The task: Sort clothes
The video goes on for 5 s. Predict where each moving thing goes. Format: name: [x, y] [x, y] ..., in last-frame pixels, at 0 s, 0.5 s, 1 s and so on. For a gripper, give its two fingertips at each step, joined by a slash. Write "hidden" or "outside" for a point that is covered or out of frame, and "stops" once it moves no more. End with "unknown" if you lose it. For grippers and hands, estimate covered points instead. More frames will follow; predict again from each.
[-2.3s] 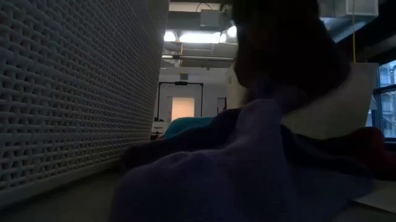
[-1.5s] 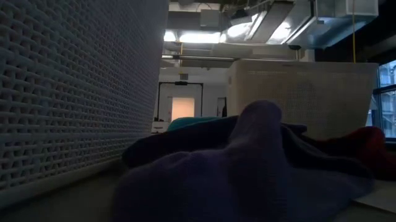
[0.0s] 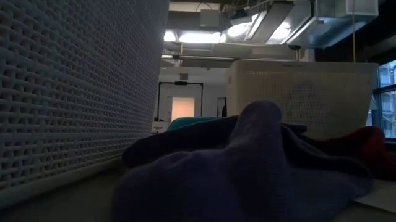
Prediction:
black gripper: outside outside [244, 26]/[254, 22] [251, 68]/[262, 66] [259, 110]/[270, 110] [265, 141]/[275, 143] [265, 131]/[269, 132] outside outside outside outside

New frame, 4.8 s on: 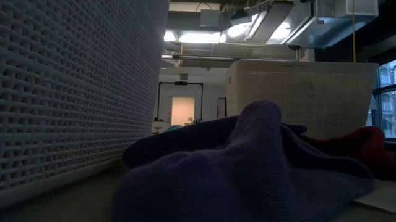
pale pink sock: hidden hidden hidden hidden hidden hidden hidden [176, 125] [181, 104] [199, 54] [177, 3]
black gripper: outside outside outside [212, 72]/[216, 74] [198, 109]/[201, 112] [172, 127]/[175, 131] [171, 140]/[173, 142] [179, 133]/[181, 134] [196, 88]/[198, 90] [204, 21]/[207, 23] outside

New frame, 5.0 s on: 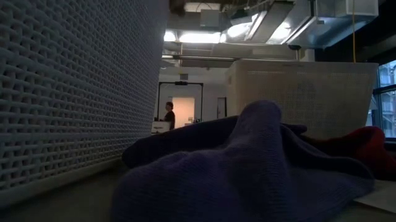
black gripper: outside outside outside outside outside outside [183, 103]/[187, 107] [173, 127]/[177, 131] [180, 140]/[182, 143] [185, 122]/[187, 125] [188, 97]/[190, 100]

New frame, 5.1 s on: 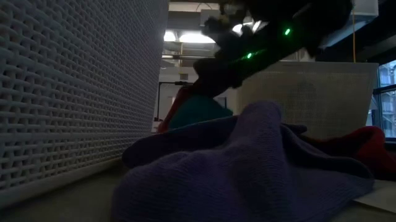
teal sock: [199, 115] [205, 99] hidden hidden hidden hidden hidden hidden hidden hidden hidden
orange-red sock: [178, 107] [178, 90] hidden hidden hidden hidden [201, 94] [202, 14] hidden hidden hidden
black gripper: [188, 93]/[191, 95] [193, 72]/[196, 74] [214, 113]/[221, 118] [211, 131]/[217, 136] [202, 140]/[205, 143] [201, 136]/[203, 138] [194, 107]/[197, 109] outside outside outside outside

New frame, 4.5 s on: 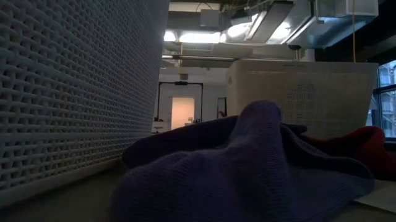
red sock with tag: [355, 153] [355, 153] [355, 153] [355, 153] [353, 157] [346, 158] [339, 117] [302, 67] hidden hidden hidden
purple sock: [240, 176] [240, 176] [240, 176] [240, 176] [240, 176] [237, 176] [247, 168] [245, 181] stops
dark purple sock: [210, 139] [210, 139] [210, 139] [210, 139] [210, 139] [207, 139] [213, 136] [215, 142] [217, 146] stops
black gripper: outside outside outside [324, 83]/[331, 89] [314, 141]/[339, 152] [319, 152]/[329, 160] [332, 106]/[339, 110] [324, 39]/[330, 42] outside outside outside

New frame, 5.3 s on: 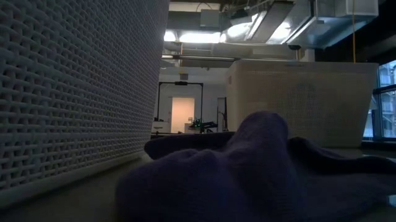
black gripper: outside outside [261, 36]/[268, 39] [244, 121]/[254, 126] [223, 143]/[234, 148] outside outside outside outside outside outside

